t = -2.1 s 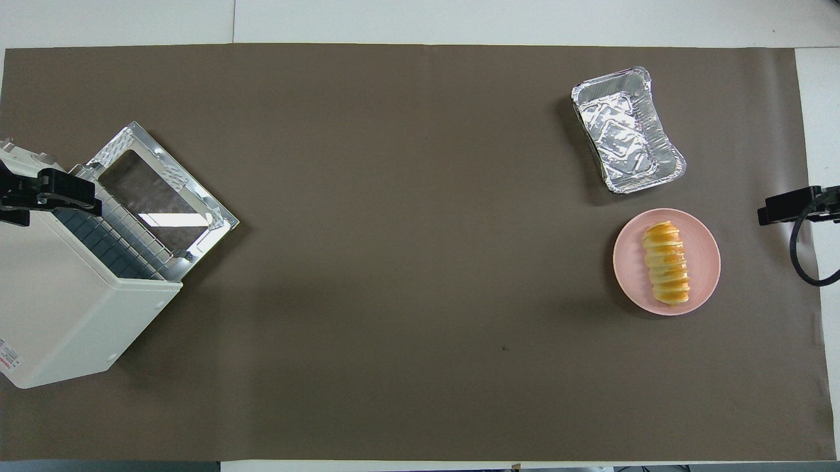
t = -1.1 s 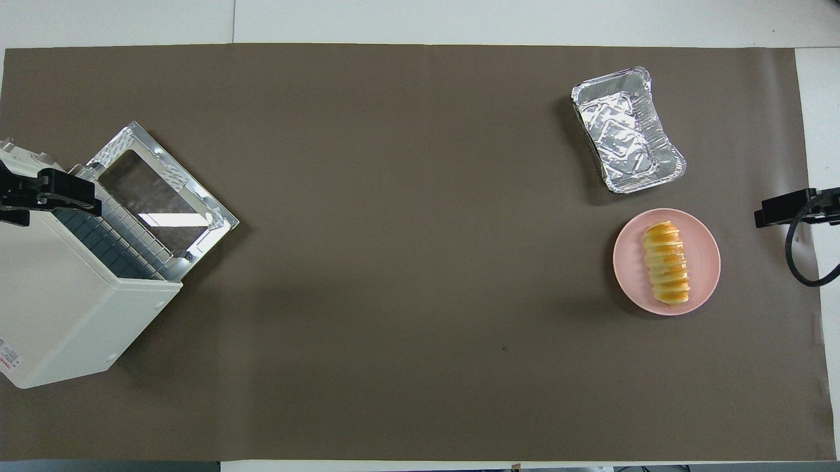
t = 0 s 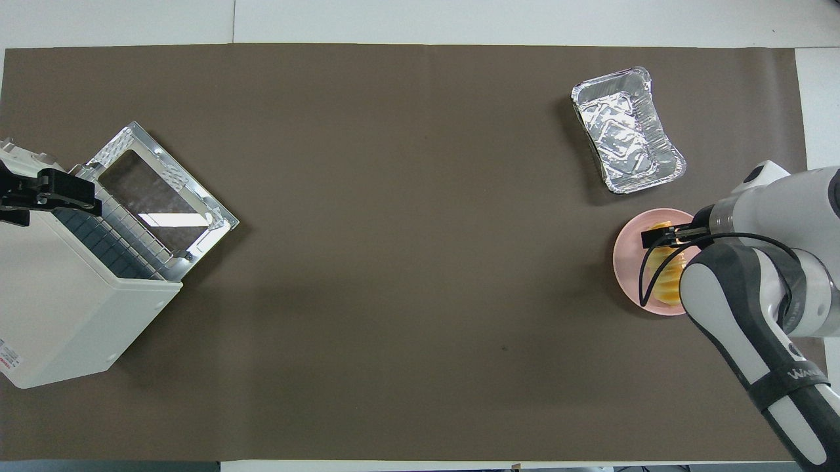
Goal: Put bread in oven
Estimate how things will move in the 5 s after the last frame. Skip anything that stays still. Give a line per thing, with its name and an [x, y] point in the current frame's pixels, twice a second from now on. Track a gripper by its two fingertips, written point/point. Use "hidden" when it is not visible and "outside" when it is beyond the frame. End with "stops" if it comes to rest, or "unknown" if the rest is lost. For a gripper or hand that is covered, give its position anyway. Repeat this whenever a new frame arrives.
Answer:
ridged yellow bread roll: [667, 264] [667, 264] [667, 262] [674, 257] [699, 228] [704, 174] [670, 124] [652, 114] [644, 112] [621, 115] [621, 115]
robot's right gripper: [697, 236]/[647, 241] [681, 251]/[637, 255] [675, 253]/[638, 256] [668, 252]/[660, 253] [709, 216]/[700, 217] [714, 155]/[703, 158] [671, 112]/[661, 115] [658, 102]/[648, 105] [651, 101]/[635, 106] [652, 113]/[610, 124] [668, 105]/[622, 117]

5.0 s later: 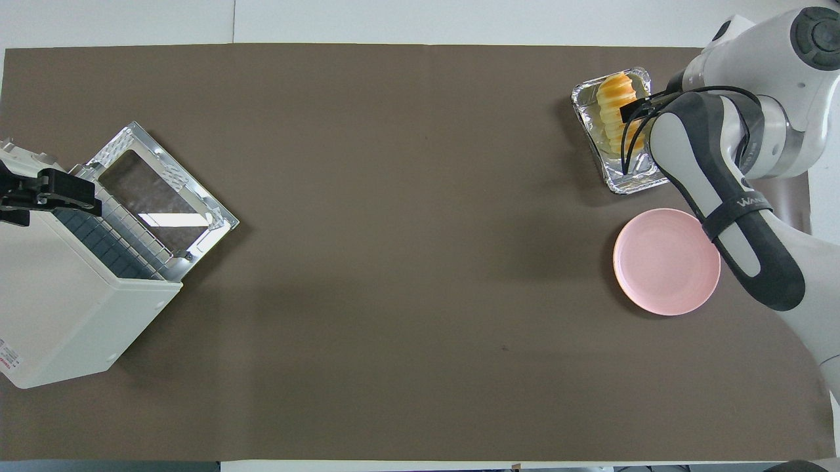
ridged yellow bread roll: [621, 115] [621, 115] [621, 115] [621, 115] [578, 103] [496, 112] [406, 128] [398, 118] [378, 126] [369, 131] [374, 140]
aluminium foil tray: [627, 130] [627, 130] [627, 130] [627, 130] [579, 119] [494, 129] [401, 146] [391, 134] [373, 143] [363, 148] [367, 155]
robot's right gripper: [671, 104]/[625, 116] [704, 114]/[662, 126] [686, 117]/[648, 129] [666, 135]/[649, 140] [626, 129]/[625, 129] [522, 127]/[521, 127] [432, 162]/[431, 162] [427, 150]/[426, 150] [397, 161]/[396, 161] [401, 161]/[396, 161] [426, 153]/[387, 157]

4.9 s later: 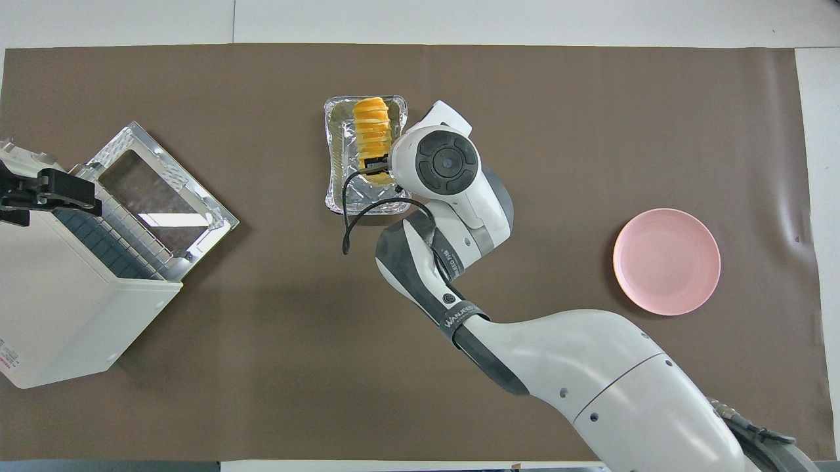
ridged yellow bread roll: [374, 140] [374, 140] [374, 140] [374, 140] [374, 140] [374, 140] [374, 140] [375, 140] [381, 138] [362, 131] [316, 121]
aluminium foil tray: [367, 155] [367, 155] [367, 155] [367, 155] [367, 155] [367, 155] [367, 155] [368, 154] [375, 149] [358, 144] [316, 137]
robot's left gripper: [93, 207]/[25, 217] [96, 209]/[28, 219] [126, 208]/[57, 212] [234, 159]/[173, 155] [384, 151]/[330, 150] [427, 161]/[379, 161] [432, 167]/[386, 168] [426, 171]/[399, 175] [410, 172]/[409, 173] [394, 169]/[393, 170] [359, 157]/[357, 157]
robot's right gripper: [415, 159]/[382, 164] [504, 119]/[454, 129] [632, 120]/[574, 129] [760, 176]/[688, 179] [814, 200]/[744, 202] stops

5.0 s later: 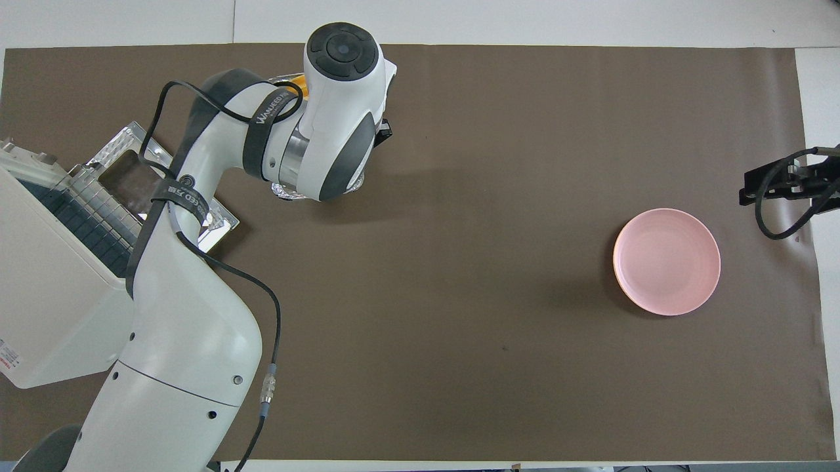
ridged yellow bread roll: [312, 121] hidden [170, 135] [142, 153] [131, 165] [114, 179] [111, 190] [105, 194] [99, 198] [108, 197] [118, 199]
aluminium foil tray: [312, 136] [234, 140] [169, 151] [143, 163] [131, 173] [111, 188] [107, 199] [99, 204] [91, 207] [100, 206] [112, 210]
robot's left gripper: [354, 154]/[353, 154] [276, 138]/[274, 139] [215, 144]/[213, 146] [191, 153]/[189, 154] [179, 162]/[177, 163] [157, 171]/[156, 172] [155, 185]/[153, 187] [144, 188]/[142, 190] [137, 198]/[135, 200] [150, 195]/[149, 197] [156, 195]/[155, 196]

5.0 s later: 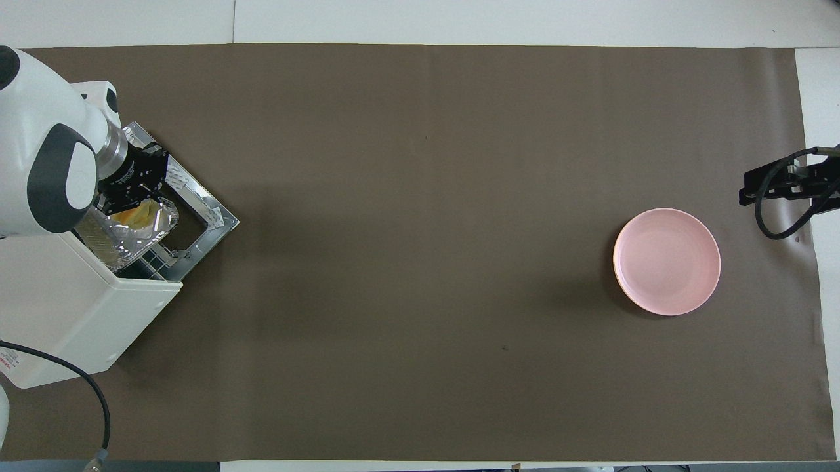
ridged yellow bread roll: [119, 198] [98, 219] [98, 220] [92, 221] [89, 223] [88, 224] [87, 223] [87, 221] stops
aluminium foil tray: [113, 210] [93, 223] [92, 224] [85, 225] [81, 227] [81, 228] [82, 227] stops
robot's left gripper: [158, 194]/[157, 196] [135, 210]/[133, 212] [134, 211]/[132, 213] [124, 211]/[123, 213] [124, 212]/[123, 213] [121, 195]/[103, 215] [128, 174]/[89, 215] [121, 167]/[81, 208] [141, 149]/[95, 189] [122, 186]/[56, 208] [116, 241]/[45, 244]

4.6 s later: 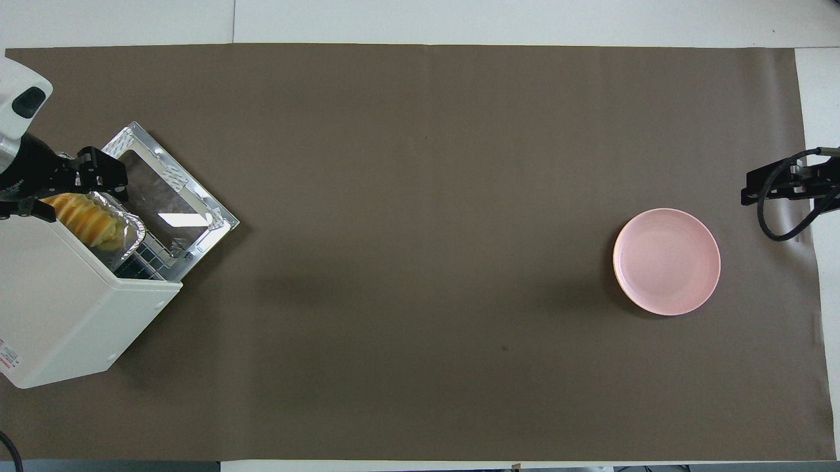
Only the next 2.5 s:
robot's left gripper: [120, 193]/[52, 213] [115, 250]/[44, 250] [134, 249]/[66, 246] [128, 247]/[61, 239] [136, 244]/[69, 233] [134, 242]/[67, 231]

